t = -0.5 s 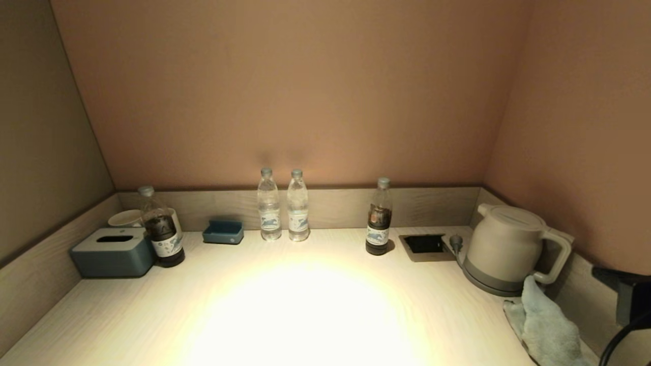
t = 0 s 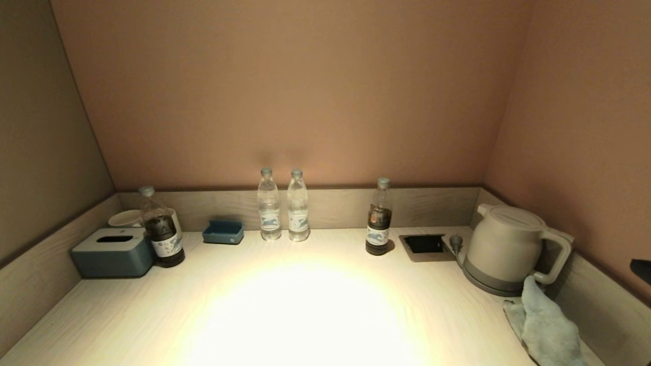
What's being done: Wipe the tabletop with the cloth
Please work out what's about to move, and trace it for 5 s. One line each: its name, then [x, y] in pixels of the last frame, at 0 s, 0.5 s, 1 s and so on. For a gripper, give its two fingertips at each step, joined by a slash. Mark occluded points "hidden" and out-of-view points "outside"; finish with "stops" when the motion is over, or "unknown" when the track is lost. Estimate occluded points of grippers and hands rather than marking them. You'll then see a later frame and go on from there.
robot's right gripper: [631, 253]/[631, 253] outside outside [608, 265]/[608, 265] [571, 274]/[571, 274] [593, 288]/[594, 288] outside outside outside outside outside

